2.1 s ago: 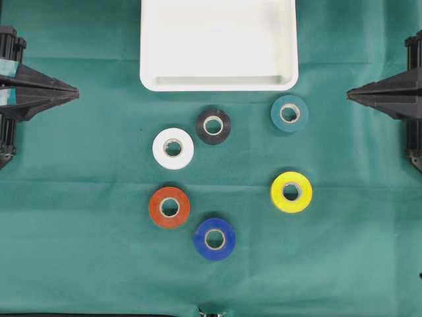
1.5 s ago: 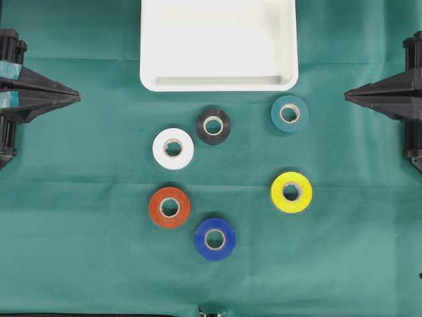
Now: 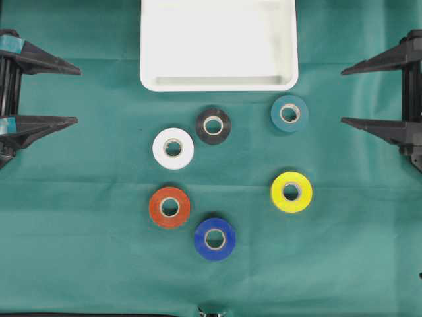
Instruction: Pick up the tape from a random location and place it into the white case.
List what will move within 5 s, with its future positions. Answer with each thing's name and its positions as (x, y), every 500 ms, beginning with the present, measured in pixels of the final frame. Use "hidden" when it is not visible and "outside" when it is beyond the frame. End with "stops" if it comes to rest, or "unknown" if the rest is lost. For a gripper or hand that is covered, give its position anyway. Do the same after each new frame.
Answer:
robot's left gripper: (64, 96) (60, 116) (77, 114) (157, 118) (208, 119) (217, 120) (217, 124) (216, 122) (218, 123) (216, 135) (212, 138)
robot's right gripper: (360, 98) (357, 97) (356, 97) (356, 96) (356, 96) (356, 96) (354, 97) (351, 98) stops

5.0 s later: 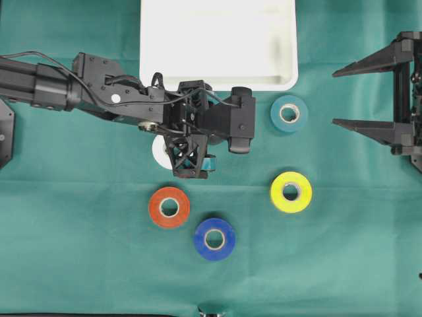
robot's left gripper: (212, 139) (211, 142) (209, 141) (206, 142) (206, 142) (211, 139) (209, 127) (198, 115) (193, 109) stops
robot's right gripper: (351, 98) (348, 100) (346, 101) stops

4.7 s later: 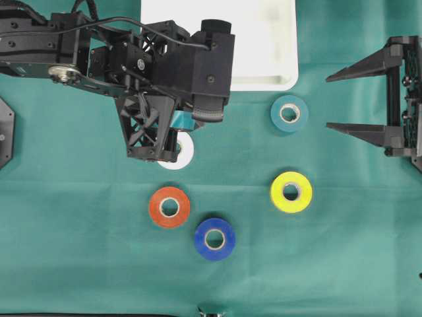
black tape roll: hidden hidden (198, 27) (195, 15) (193, 3) (196, 8) (195, 30) (202, 33) (202, 37) (203, 41) (203, 42)
robot's left gripper: (193, 109) (194, 102) (191, 35) (185, 8) (186, 8) (189, 14) (194, 40) (204, 39) (203, 46) stops
robot's right gripper: (343, 102) (343, 102) (343, 103) (343, 103) (343, 103) (343, 103) (340, 104) (338, 105) stops

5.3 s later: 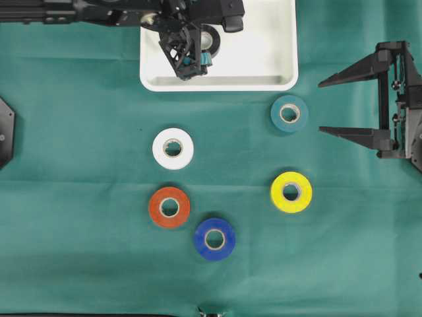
robot's left gripper: (201, 42) (198, 21) (189, 4) (192, 16) (189, 87) (191, 95) (137, 80) (76, 71) (47, 77) (41, 78) (42, 79)

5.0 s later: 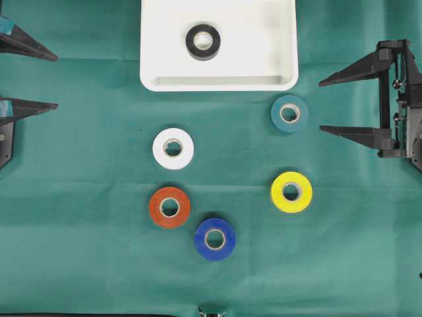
robot's left gripper: (42, 79) (43, 78) (44, 78) (44, 77) (44, 78) (44, 77) (45, 76) (46, 77) (46, 77) (46, 77) (53, 78)
robot's right gripper: (335, 106) (339, 140) (350, 178) (338, 182) (323, 186) (324, 184) (331, 171) (329, 171) (328, 173) (316, 184) (307, 195)

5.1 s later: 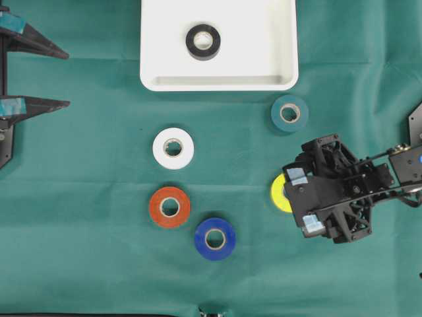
yellow tape roll: (291, 192) (291, 192) hidden (291, 192) hidden (290, 186) (291, 185) (296, 180) (304, 171) (310, 166) (315, 161)
robot's right gripper: (305, 197) (300, 200) (298, 203) (298, 205) (297, 202) (296, 201) (298, 200) (304, 196) (314, 187) (327, 176) (328, 174)

